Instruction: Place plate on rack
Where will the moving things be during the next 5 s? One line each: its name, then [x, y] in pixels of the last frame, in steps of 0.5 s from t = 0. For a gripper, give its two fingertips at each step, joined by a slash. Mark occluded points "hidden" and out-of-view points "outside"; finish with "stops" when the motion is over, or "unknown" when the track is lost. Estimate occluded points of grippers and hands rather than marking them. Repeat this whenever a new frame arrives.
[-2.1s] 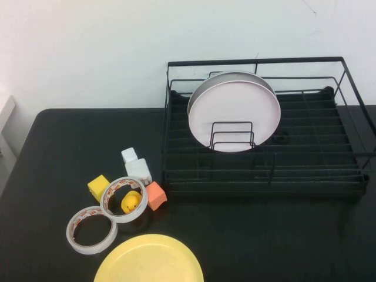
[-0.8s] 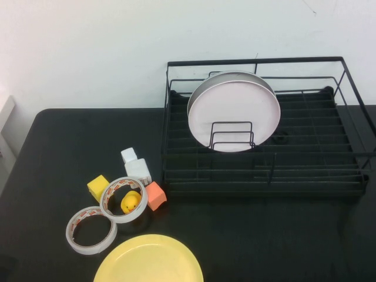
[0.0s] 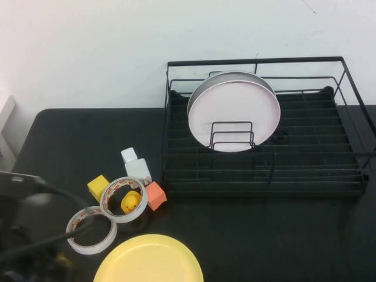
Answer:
yellow plate: [149, 281] [145, 281] [141, 281] [138, 281] [138, 281] [140, 281] [153, 280] [173, 274] [173, 274] [176, 272] [182, 267]
robot's left gripper: [40, 264]/[61, 268] [85, 267]/[109, 266] [98, 275]/[120, 274] [103, 278]/[113, 278] [78, 263]/[104, 267] outside [108, 276]/[109, 276] [123, 243]/[123, 243] [116, 267]/[130, 267] [117, 273]/[139, 271] [129, 265]/[131, 265]

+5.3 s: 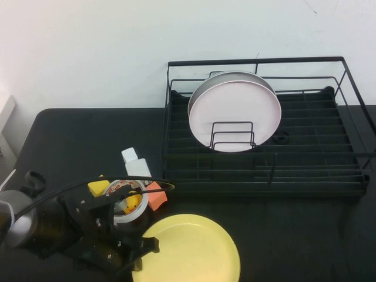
yellow plate: [186, 264] [217, 239] [217, 222] [193, 190] [198, 214] [200, 231] [196, 223] [199, 192] [224, 128] [232, 112] [236, 106]
robot's left gripper: [140, 269]/[141, 269] [170, 243]/[170, 243] [170, 221]/[170, 221] [131, 173]/[131, 173] [129, 178]/[129, 178] [129, 200]/[130, 200] [127, 199]/[128, 199] [116, 192]/[134, 202] [30, 160]/[33, 161] outside outside
robot's right gripper: outside outside outside outside [358, 173]/[359, 173] [278, 171]/[283, 131] [230, 208]/[233, 189] [226, 163]/[227, 156] [254, 86]/[256, 79] [260, 58]/[262, 51] [253, 90]/[254, 84]

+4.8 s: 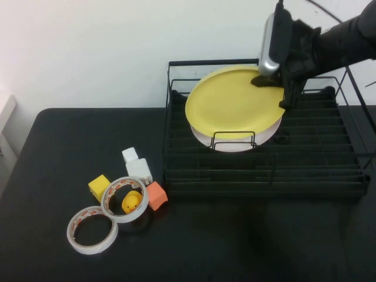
yellow plate: [236, 102] [237, 111] [238, 120] [238, 126] stops
robot's left gripper: outside outside outside outside [30, 247]/[30, 247] [34, 250]/[34, 250] stops
robot's right gripper: [255, 83]/[256, 77] [253, 90]/[255, 82] [257, 53]/[267, 39] [279, 19]/[279, 19] outside outside outside outside outside outside outside

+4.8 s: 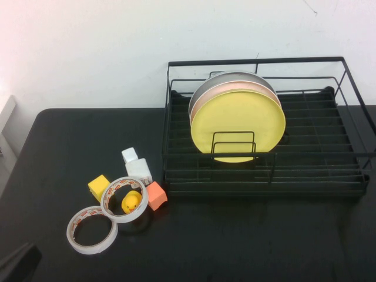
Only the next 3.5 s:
robot's left gripper: [34, 250]/[34, 250] [34, 250]/[34, 250] [33, 250]/[33, 250] [15, 243]/[15, 243] [12, 255]/[12, 255] outside outside outside

